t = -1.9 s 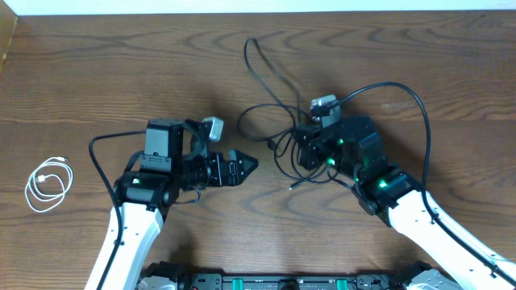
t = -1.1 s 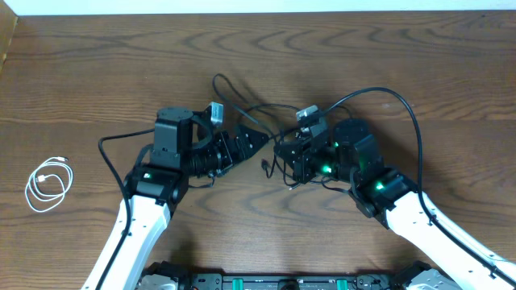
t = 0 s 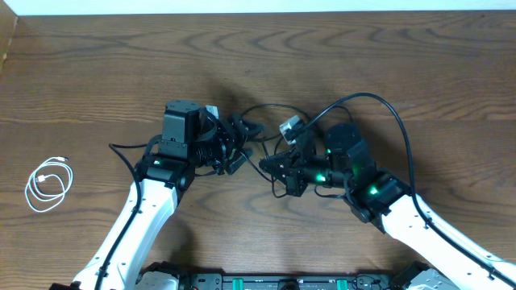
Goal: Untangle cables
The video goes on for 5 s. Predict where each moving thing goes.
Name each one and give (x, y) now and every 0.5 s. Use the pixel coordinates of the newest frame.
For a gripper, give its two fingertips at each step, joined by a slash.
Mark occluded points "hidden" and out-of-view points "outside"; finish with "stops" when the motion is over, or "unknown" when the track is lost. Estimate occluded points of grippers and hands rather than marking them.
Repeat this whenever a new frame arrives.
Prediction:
short black cable: (240, 147) (240, 148) (242, 151) (228, 143) (156, 109) (94, 88) (81, 87) (85, 86) (89, 85) stops
robot's left gripper: (252, 150)/(262, 128) (253, 152)/(265, 128) (269, 148)/(272, 142) (253, 129)/(253, 128) (194, 78)/(194, 76) (124, 63)/(124, 62) (85, 56)/(85, 55) (84, 86)/(84, 85) (95, 103)/(97, 74) (111, 129)/(102, 96) (67, 124)/(67, 87)
robot's right gripper: (261, 164)/(261, 164) (259, 165)/(259, 165) (259, 167)/(259, 167) (252, 185)/(273, 165) (272, 193)/(301, 178) (275, 187)/(307, 173) (275, 183)/(306, 170) (274, 179)/(306, 166) (275, 178)/(307, 166) (268, 188)/(299, 174) (266, 190)/(297, 176)

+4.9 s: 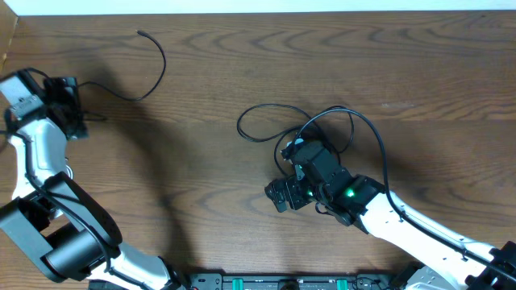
robot's left gripper: (77, 119)/(71, 83) (75, 125)/(81, 89) (91, 158)/(92, 123) (78, 113)/(79, 80) (129, 145)/(128, 111) (113, 112)/(117, 74) (196, 87)/(233, 72) (258, 98)/(291, 118) (286, 115)/(307, 143) (288, 119)/(308, 146) (292, 126)/(307, 147)
robot's right gripper: (266, 190)/(297, 176) (266, 191)/(297, 176) (266, 190)/(297, 176) (265, 189)/(297, 174) (267, 191)/(299, 177) (282, 169)/(316, 156) (341, 170)/(383, 173) (378, 175)/(418, 195) (384, 179)/(425, 200) stops

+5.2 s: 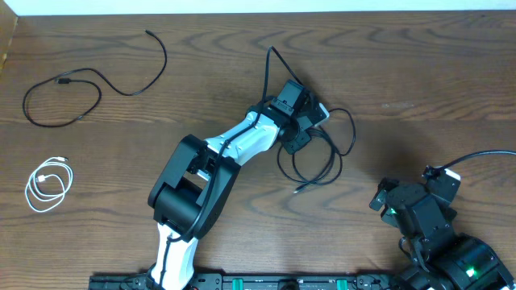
long coiled black cable: (306, 145) (308, 146) (277, 130) (233, 132) (190, 144) (157, 154) (143, 158) (152, 170) stops
robot's left gripper: (299, 132)/(303, 138) (298, 133)/(299, 134) (259, 111)/(261, 111) (218, 110)/(219, 110) (162, 123)/(164, 123) (113, 148)/(114, 147) (113, 151)/(114, 149) (99, 170)/(125, 140) (128, 156)/(154, 124) (190, 113)/(226, 99) (174, 142)/(214, 127)
robot's right gripper: (383, 182)/(424, 202) (382, 182)/(424, 202) (382, 182)/(423, 202) (381, 182)/(422, 202) (379, 179)/(419, 199) (378, 177)/(418, 198) (375, 172)/(414, 192) (367, 175)/(407, 194) (364, 175)/(404, 194) stops

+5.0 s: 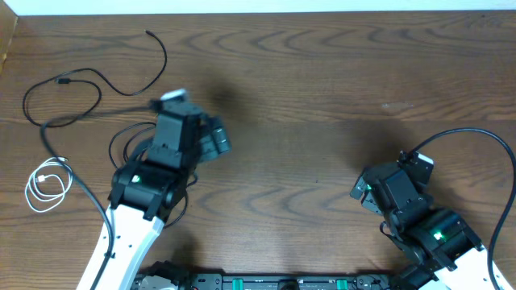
long coiled black cable: (152, 168) (152, 166) (152, 165) (147, 157) (141, 148) (137, 143) stops
robot's left gripper: (174, 142)/(214, 127) (172, 199)/(185, 180) (175, 204)/(176, 202) (166, 170)/(166, 169) (153, 162)/(153, 161) (167, 136)/(168, 135) (156, 139)/(170, 135) (163, 168)/(189, 154) (172, 196)/(197, 177) (174, 202)/(198, 182) (174, 202)/(198, 182)
robot's right gripper: (362, 174)/(402, 193) (351, 174)/(390, 191) (347, 175)/(386, 192) (347, 175)/(386, 192) (346, 174)/(385, 191) (345, 176)/(384, 193) (342, 168)/(380, 185) (345, 128)/(385, 141) (321, 148)/(361, 153) (315, 160)/(354, 158) (326, 158)/(366, 158)

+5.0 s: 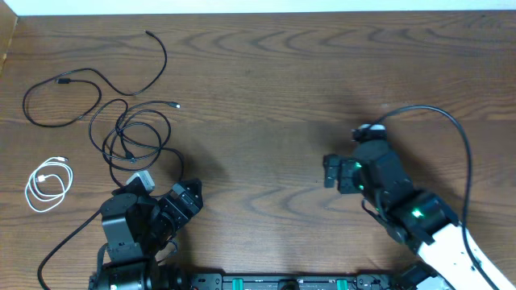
robot's left gripper: (174, 202)/(198, 182) (174, 202)/(198, 182) (174, 202)/(198, 182) (174, 202)/(198, 182) (174, 202)/(198, 182) (174, 202)/(198, 182) (174, 202)/(198, 182) (174, 202)/(198, 182) (177, 203)/(202, 186) (170, 182)/(206, 182) (166, 164)/(202, 166)
robot's right gripper: (326, 158)/(366, 158) (376, 155)/(414, 166) (404, 158)/(439, 172) (420, 158)/(454, 175) (423, 156)/(460, 172) (419, 158)/(464, 170) stops

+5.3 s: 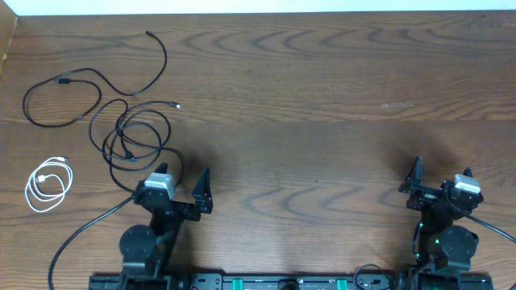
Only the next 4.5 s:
robot's left gripper: (169, 165)/(207, 170) (158, 163)/(198, 164) stops
robot's right gripper: (419, 158)/(465, 170) (418, 158)/(465, 170) (418, 158)/(465, 170) (418, 158)/(465, 170) (418, 158)/(465, 170) (418, 158)/(465, 170) (412, 158)/(458, 167) (405, 159)/(453, 165) stops

